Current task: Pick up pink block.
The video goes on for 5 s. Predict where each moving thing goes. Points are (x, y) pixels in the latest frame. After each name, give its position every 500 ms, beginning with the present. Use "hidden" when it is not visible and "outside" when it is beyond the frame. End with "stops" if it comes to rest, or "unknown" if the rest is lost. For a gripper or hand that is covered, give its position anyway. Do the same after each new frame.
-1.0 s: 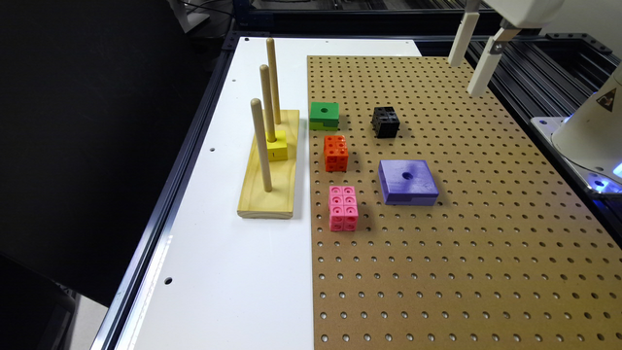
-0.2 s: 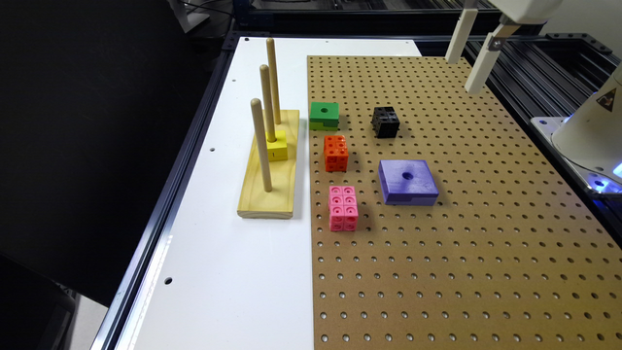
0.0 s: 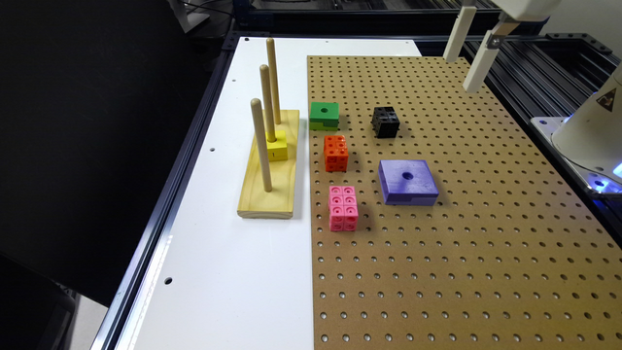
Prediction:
gripper: (457, 71) (434, 79) (424, 86) (404, 92) (383, 99) (376, 112) (374, 121) (375, 126) (373, 135) (366, 158) (362, 177)

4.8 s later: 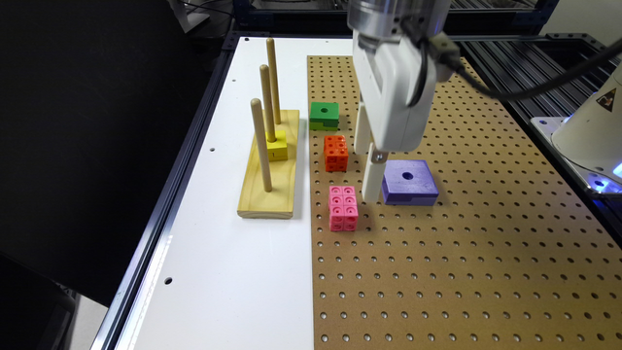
pink block: (343, 208) (343, 208) (343, 208) (343, 208) (343, 208) (343, 208) (343, 207) (342, 204) (344, 190) (348, 164) (353, 143)
gripper: (366, 167) (362, 181) (361, 183) (354, 183) (349, 192) (346, 206) (344, 206) (344, 206) (345, 190) (349, 166) (353, 146)

